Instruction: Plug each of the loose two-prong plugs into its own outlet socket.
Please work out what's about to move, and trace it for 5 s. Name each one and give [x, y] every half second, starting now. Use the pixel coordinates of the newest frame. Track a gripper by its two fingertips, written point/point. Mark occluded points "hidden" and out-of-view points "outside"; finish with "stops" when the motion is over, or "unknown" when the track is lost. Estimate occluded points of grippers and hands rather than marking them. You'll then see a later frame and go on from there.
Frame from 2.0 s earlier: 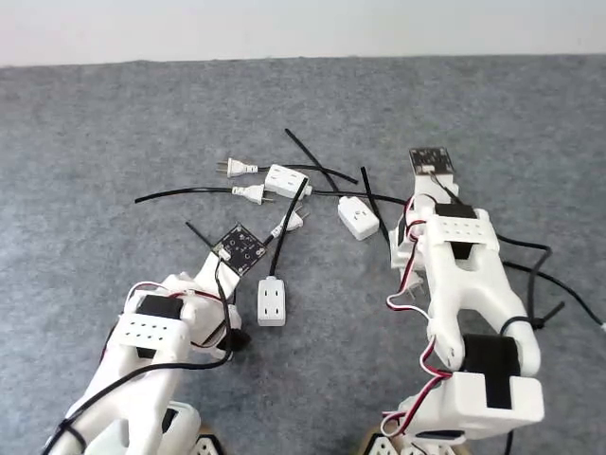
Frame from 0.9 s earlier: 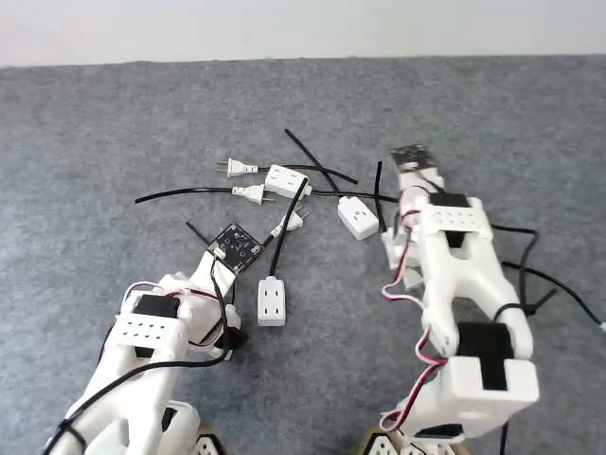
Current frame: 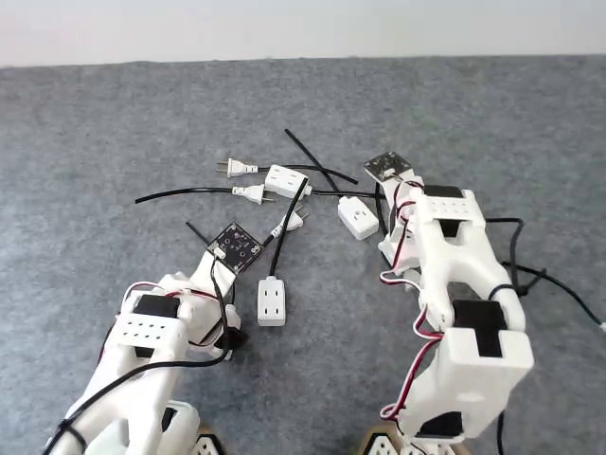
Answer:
white two-prong plug with black cord: [409, 274] [405, 273] hidden [288, 262] [280, 272] [272, 280] [275, 275] [282, 277] [281, 280] [280, 283] [281, 285]
white outlet socket with curved black cord: [225, 325] [225, 326] [223, 326] [221, 325] [218, 323] stops
left gripper: [217, 329]/[245, 339] [215, 329]/[243, 339] [214, 325]/[241, 334] [213, 319]/[243, 328] [211, 316]/[241, 327] [207, 315]/[237, 328] [206, 320]/[235, 334] [193, 292]/[239, 300] [183, 282]/[230, 285] [174, 273]/[221, 271] [168, 269]/[217, 265]
right gripper: [395, 268]/[414, 257] [391, 266]/[409, 256] [356, 256]/[373, 246] [303, 261]/[319, 251] [275, 279]/[290, 268] [267, 286]/[282, 275] [267, 280]/[283, 270] [274, 281]/[291, 274] [273, 283]/[290, 277] [271, 286]/[289, 280] [272, 287]/[289, 282]

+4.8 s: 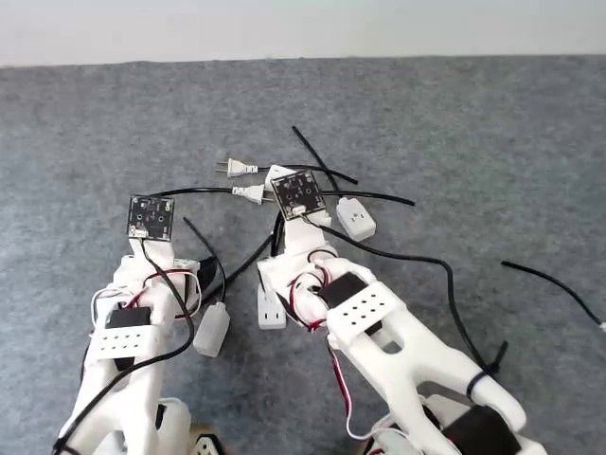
white two-prong plug with black cord: [279, 285] [283, 285] [287, 285] [289, 273] [278, 299] [278, 301] [278, 294] hidden hidden [386, 259] [387, 259]
white outlet socket with black cord: [273, 295] [282, 302] [291, 310] stops
white outlet socket with curved black cord: [214, 321] [214, 321] [214, 321] [218, 332] [213, 350] [210, 358] [207, 365] [206, 367] [206, 367] hidden [206, 367]
left gripper: [168, 267]/[216, 263] [169, 272]/[218, 268] [171, 276]/[220, 273] [201, 299]/[227, 308] [211, 316]/[228, 329] [213, 325]/[228, 339] [211, 332]/[225, 346] [208, 329]/[228, 344] [212, 305]/[252, 317] [268, 309]/[326, 311] [281, 317]/[320, 320]
right gripper: [271, 287]/[288, 282] [275, 288]/[292, 282] [278, 288]/[295, 282] [280, 274]/[297, 268] [266, 297]/[283, 286] [266, 300]/[283, 289] [267, 291]/[283, 281] [275, 282]/[291, 273] [317, 269]/[334, 263] [377, 261]/[396, 258] [377, 260]/[396, 258]

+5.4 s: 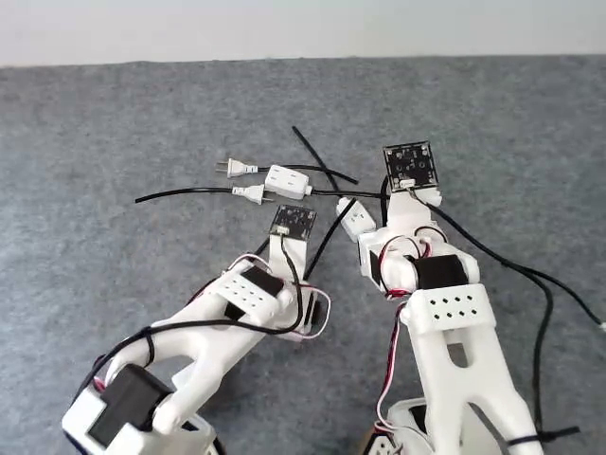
white two-prong plug with black cord: [388, 258] [388, 258] [386, 258] [378, 264] [370, 271] [368, 270] [365, 269] [364, 270] [362, 269] [361, 268] [349, 247]
white outlet socket with black cord: [296, 306] [297, 265] stops
left gripper: [282, 314]/[315, 319] [283, 270]/[318, 270] [283, 271]/[327, 273] [259, 265]/[318, 266] [222, 254]/[285, 247] [217, 254]/[279, 247] [212, 254]/[275, 247] [212, 254]/[275, 247] [212, 254]/[275, 247] [212, 254]/[275, 247] [214, 256]/[276, 253]
right gripper: [379, 260]/[398, 257] [379, 260]/[398, 257] [376, 260]/[395, 257] [368, 264]/[387, 259] [360, 268]/[378, 261] [357, 267]/[375, 259] [353, 266]/[372, 256] [349, 266]/[372, 254] [347, 265]/[369, 251] [347, 263]/[365, 251] [338, 247]/[354, 237]

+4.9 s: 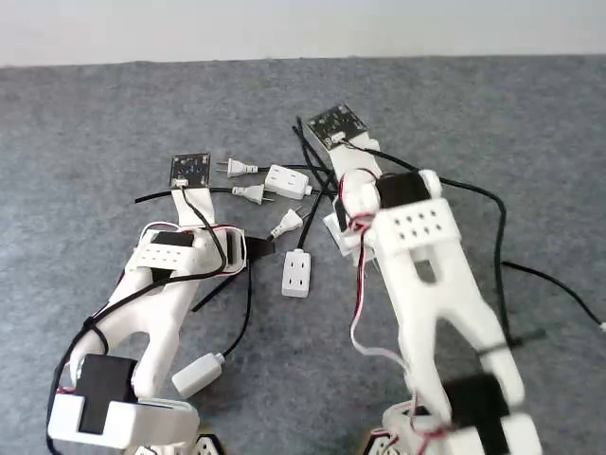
white two-prong plug with black cord: [361, 246] [303, 254] [295, 258] hidden [306, 249] [305, 254] [304, 257] [300, 258] [297, 259] stops
left gripper: [212, 254]/[275, 247] [221, 264]/[282, 274] [223, 274]/[279, 303] [223, 287]/[275, 325] [221, 281]/[279, 300] [195, 266]/[256, 263] [187, 262]/[248, 250] [187, 262]/[248, 249] [186, 261]/[247, 248] [184, 261]/[245, 247] [183, 261]/[242, 246]
right gripper: [348, 245]/[365, 234] [295, 259]/[311, 248] [288, 262]/[303, 252] [286, 261]/[301, 250] [297, 251]/[315, 246] [297, 255]/[315, 251] [295, 257]/[313, 254] [293, 259]/[311, 255] [291, 261]/[310, 256] stops

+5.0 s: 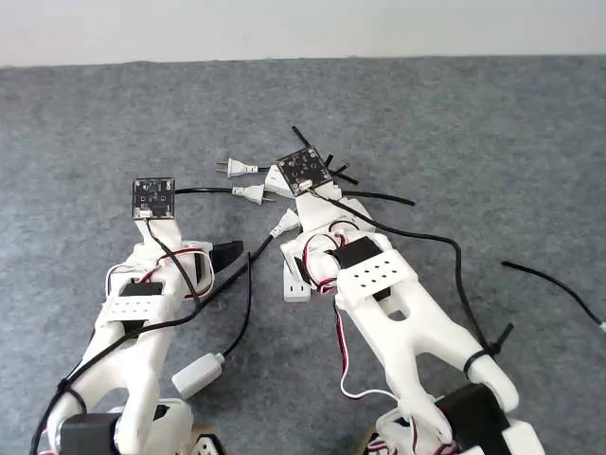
right gripper: [290, 264]/[311, 256] [288, 265]/[310, 256] [287, 266]/[310, 256] [287, 271]/[310, 258] [285, 268]/[308, 255] [284, 267]/[305, 254] [281, 268]/[299, 256] [283, 261]/[300, 251] [283, 248]/[302, 240] [281, 243]/[302, 235] [281, 243]/[302, 235]

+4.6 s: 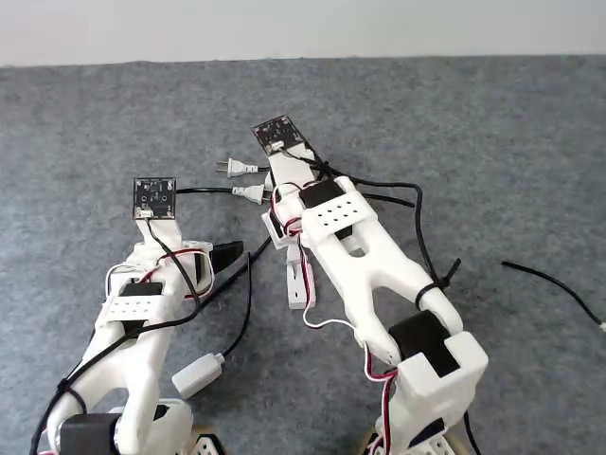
white two-prong plug with black cord: [294, 250] [293, 250] [293, 250] [292, 249] [292, 248] [284, 254] [275, 261] [269, 266] [273, 267] [285, 263] [293, 270]
left gripper: [183, 261]/[242, 246] [183, 261]/[242, 246] [183, 261]/[242, 246] [183, 261]/[242, 246] [183, 261]/[242, 246] [186, 268]/[244, 264] [189, 275]/[246, 285] [193, 283]/[248, 305] [196, 293]/[249, 324] [193, 291]/[248, 318] [191, 286]/[247, 309]
right gripper: [281, 243]/[302, 235] [280, 243]/[302, 236] [280, 244]/[301, 236] [279, 245]/[300, 236] [279, 245]/[297, 236] [273, 254]/[290, 244] [266, 263]/[282, 252] [260, 270]/[276, 260] [264, 271]/[280, 260] [276, 267]/[292, 257] [285, 274]/[301, 264]

